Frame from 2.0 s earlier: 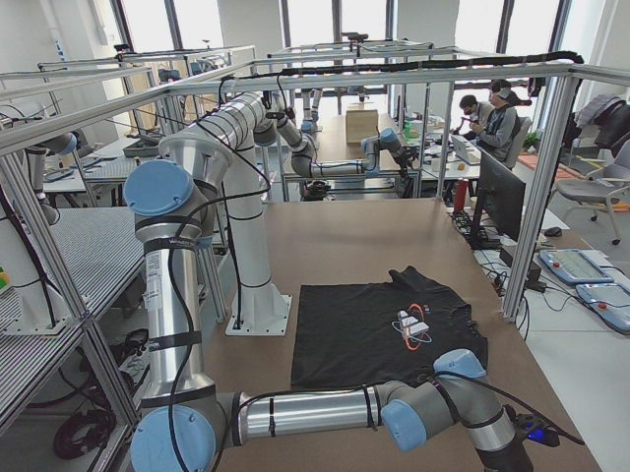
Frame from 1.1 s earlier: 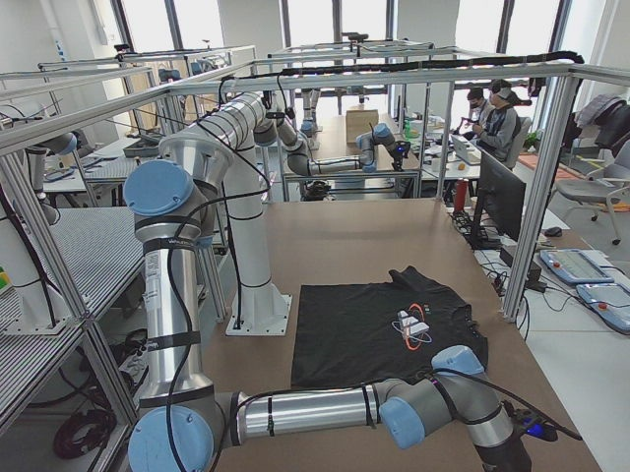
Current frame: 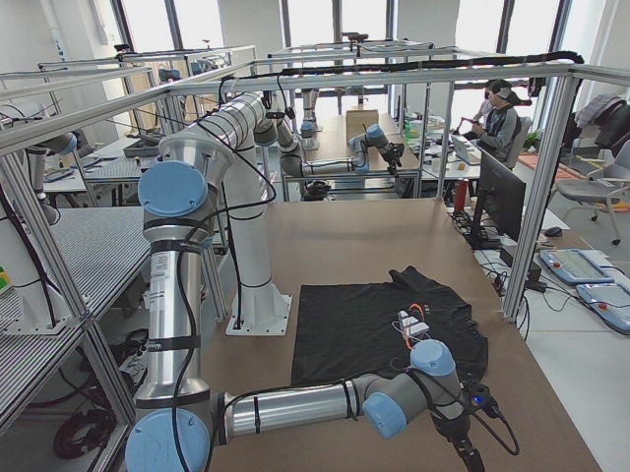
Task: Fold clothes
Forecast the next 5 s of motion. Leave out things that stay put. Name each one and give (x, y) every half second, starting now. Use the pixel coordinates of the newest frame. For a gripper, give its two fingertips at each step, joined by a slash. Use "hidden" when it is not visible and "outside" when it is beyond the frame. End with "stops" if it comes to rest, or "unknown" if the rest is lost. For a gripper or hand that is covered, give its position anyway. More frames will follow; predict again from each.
left gripper: (480, 470)/(475, 468) (467, 441)/(463, 438) (466, 430)/(462, 426) (467, 424)/(464, 418) (465, 419)/(463, 416) (458, 398)/(456, 395) (450, 374)/(448, 371) (444, 356)/(442, 353) (442, 350)/(440, 347) (439, 345)/(437, 342) (431, 351)/(429, 348)

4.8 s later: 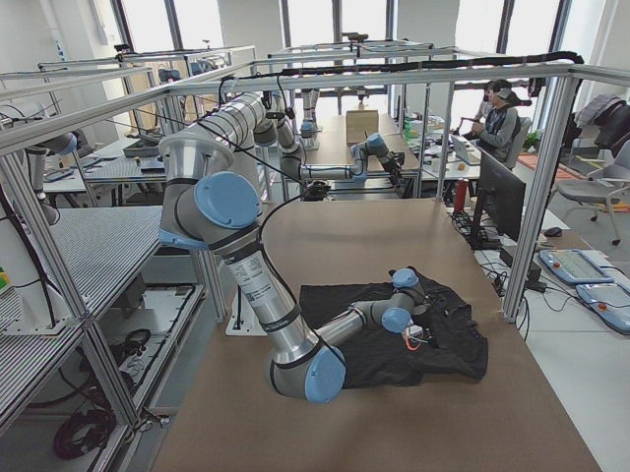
left gripper: (437, 347)/(435, 344) (422, 357)/(420, 354) (406, 366)/(404, 363) (402, 363)/(400, 360) (402, 361)/(400, 359) (404, 365)/(402, 362) (405, 369)/(403, 366) stops
right gripper: (396, 185)/(399, 184) (397, 186)/(400, 185) (398, 187)/(400, 186) (406, 214)/(409, 213) (411, 244)/(414, 243) (410, 262)/(412, 260) (408, 268)/(410, 266) (408, 267)/(409, 266) (409, 265)/(411, 264) (413, 263)/(415, 262) (418, 271)/(420, 270)

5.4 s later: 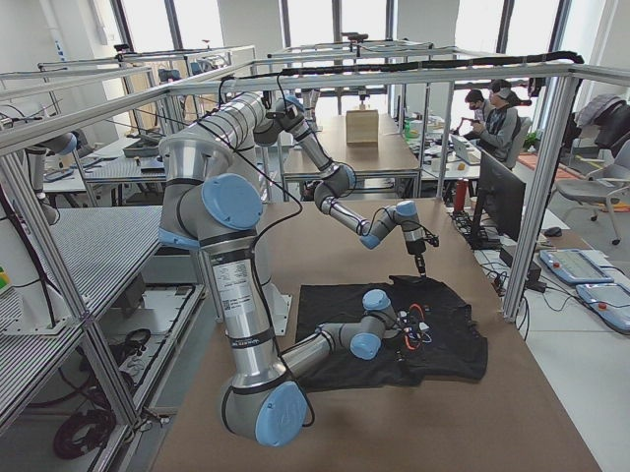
left gripper: (406, 371)/(404, 368) (406, 370)/(404, 365) (406, 369)/(404, 362) (390, 363)/(388, 355) (349, 363)/(347, 356) (314, 365)/(312, 358) (307, 375)/(305, 368) (299, 384)/(298, 378) (294, 390)/(293, 384) (293, 384)/(292, 380) (293, 379)/(292, 375)
right gripper: (422, 277)/(424, 276) (421, 281)/(423, 280) (419, 285)/(422, 284) (404, 283)/(407, 281) (389, 278)/(392, 276) (377, 274)/(380, 272) (376, 275)/(379, 273) (376, 276)/(378, 274) (372, 277)/(375, 275) (360, 279)/(363, 277) (322, 283)/(325, 280)

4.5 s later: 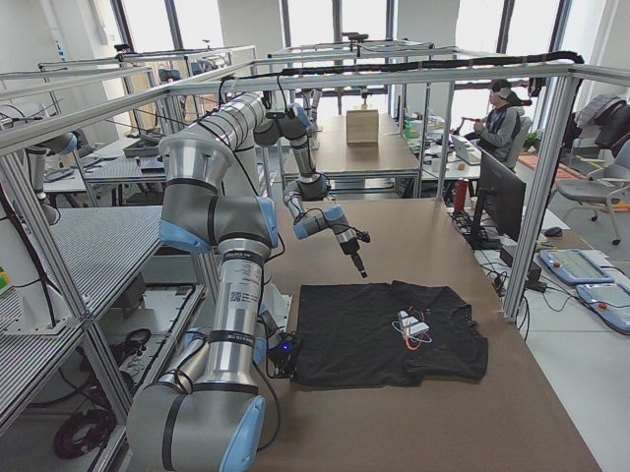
black printed T-shirt: (386, 334) (386, 334) (386, 334) (386, 334) (386, 334) (386, 334) (385, 332) (384, 329) (393, 329) (404, 329) (416, 327)
left gripper: (293, 384)/(292, 381) (293, 379)/(292, 376) (292, 377)/(291, 374) (292, 377)/(291, 374) (292, 377)/(291, 374) (292, 377)/(291, 374) (293, 370)/(292, 367) (294, 361)/(293, 358) (325, 348)/(323, 345) (365, 344)/(363, 341) (411, 346)/(409, 344)
right gripper: (363, 278)/(366, 276) (326, 282)/(329, 280) (307, 285)/(309, 282) (302, 287)/(304, 284) (300, 288)/(302, 285) (300, 287)/(302, 286) (302, 280)/(304, 279) (305, 270)/(307, 269) (335, 267)/(337, 266) (364, 263)/(366, 262) (390, 260)/(392, 259)

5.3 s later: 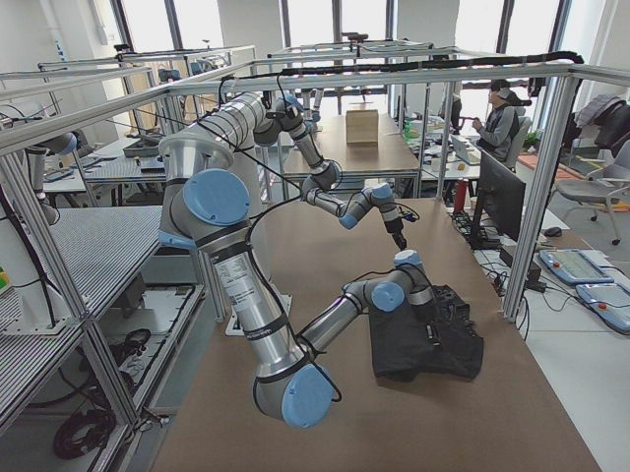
black printed T-shirt: (423, 326) (426, 329) (429, 332) (430, 333) (430, 333) (430, 333) (430, 333) (430, 333) (421, 334) (404, 335) (389, 337)
left gripper: (438, 348)/(436, 345) (450, 357)/(448, 352) (462, 366)/(459, 359) (452, 373)/(449, 366) (427, 379)/(425, 372) (402, 386)/(400, 379) (392, 386)/(390, 380) (388, 384)/(386, 380) (373, 369)/(371, 367) (348, 345)/(346, 343) (327, 331)/(324, 329)
right gripper: (407, 258)/(408, 257) (417, 264)/(419, 263) (427, 271)/(430, 269) (432, 274)/(435, 272) stops

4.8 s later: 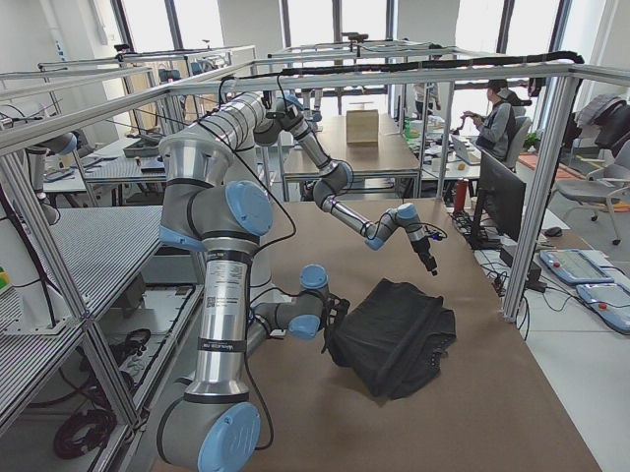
black printed T-shirt: (393, 336) (381, 338) (370, 340) (368, 340) (368, 340) (368, 340) (381, 332) (396, 324) (406, 318) stops
left gripper: (332, 329)/(330, 327) (319, 334)/(315, 332) (305, 339)/(301, 336) (310, 342)/(305, 338) (319, 344)/(314, 341) (327, 346)/(322, 343) (330, 345)/(325, 342) (331, 345)/(326, 342) (334, 342)/(329, 339) (338, 334)/(333, 331) (342, 326)/(337, 323)
right gripper: (434, 276)/(437, 274) (423, 276)/(426, 274) (411, 275)/(415, 273) (400, 277)/(404, 276) (389, 280)/(392, 278) (378, 282)/(381, 281) (403, 278)/(406, 277) (430, 274)/(433, 273) (450, 271)/(453, 270) (453, 274)/(457, 273) (456, 277)/(460, 275)

